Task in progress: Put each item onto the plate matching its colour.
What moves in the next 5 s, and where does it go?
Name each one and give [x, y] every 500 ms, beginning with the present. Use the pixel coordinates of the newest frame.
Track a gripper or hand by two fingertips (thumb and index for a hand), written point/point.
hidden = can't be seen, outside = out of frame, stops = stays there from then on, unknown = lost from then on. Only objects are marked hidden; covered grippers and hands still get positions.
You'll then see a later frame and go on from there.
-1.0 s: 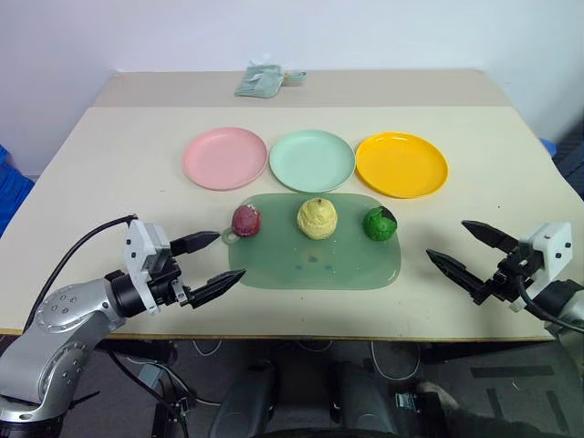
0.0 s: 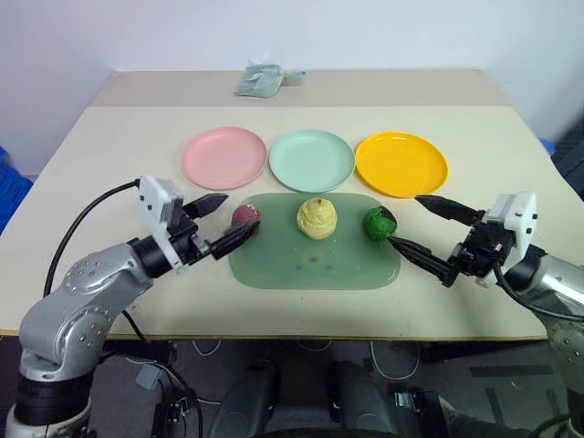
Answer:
dark red fruit: [245, 221] [245, 221] [245, 221] [245, 219] [235, 172] [221, 149] [222, 162] [216, 162] stops
pale yellow pear: [317, 218] [317, 218] [317, 218] [317, 218] [317, 218] [317, 218] [316, 218] [311, 217] [310, 217] [308, 217] [326, 189]
left gripper: [229, 195]/[261, 221] [228, 195]/[262, 211] [229, 203]/[262, 214] [239, 210]/[260, 221] [226, 166]/[249, 176] [208, 141]/[235, 142] [199, 146]/[238, 151] [207, 201]/[231, 237] [198, 227]/[215, 272] [188, 253]/[198, 307] [203, 238]/[217, 290]
right gripper: [414, 197]/[386, 236] [390, 197]/[370, 244] [390, 198]/[370, 245] [391, 203]/[371, 248] [395, 192]/[371, 235] [398, 168]/[369, 210] [385, 170]/[358, 212] [347, 179]/[325, 219] [330, 187]/[310, 224] [312, 196]/[295, 228] [328, 168]/[312, 190]

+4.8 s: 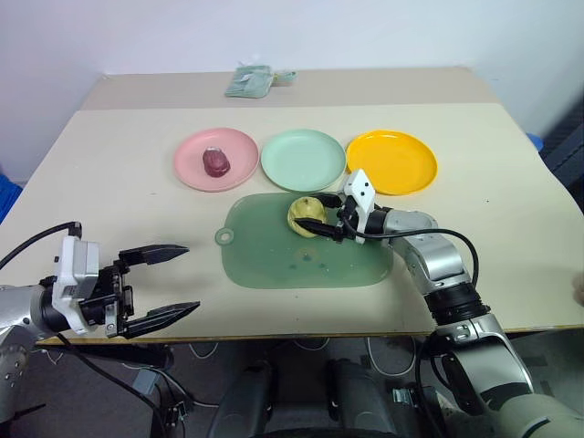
pale yellow pear: [307, 217] [355, 146] [386, 152] [396, 159] stops
green fruit with dark patch: hidden [372, 221] [370, 221] [372, 221] [372, 221] [370, 216] [348, 188] [315, 176] [295, 172] stops
left gripper: [190, 249]/[201, 303] [223, 221]/[241, 271] [239, 210]/[262, 257] [242, 219]/[263, 265] [244, 221]/[262, 266] [244, 222]/[261, 268] [235, 222]/[257, 264] [221, 214]/[252, 248] [208, 207]/[246, 234] [213, 202]/[250, 230] [215, 200]/[246, 234]
right gripper: [308, 195]/[293, 220] [358, 126]/[340, 145] [383, 137]/[361, 149] [392, 139]/[363, 164] [383, 174]/[356, 199] [372, 198]/[352, 219] [349, 174]/[331, 189] [318, 163]/[299, 175] [306, 151]/[281, 163] [349, 160]/[317, 181] [400, 186]/[365, 214]
human hand: [579, 280]/[574, 293] [581, 282]/[575, 294] [569, 261]/[571, 276] [570, 259]/[575, 275] [570, 259]/[574, 274] [568, 257]/[572, 272] [563, 254]/[568, 270] [564, 255]/[569, 271] [565, 255]/[569, 271] [564, 255]/[568, 271] [568, 258]/[572, 274]

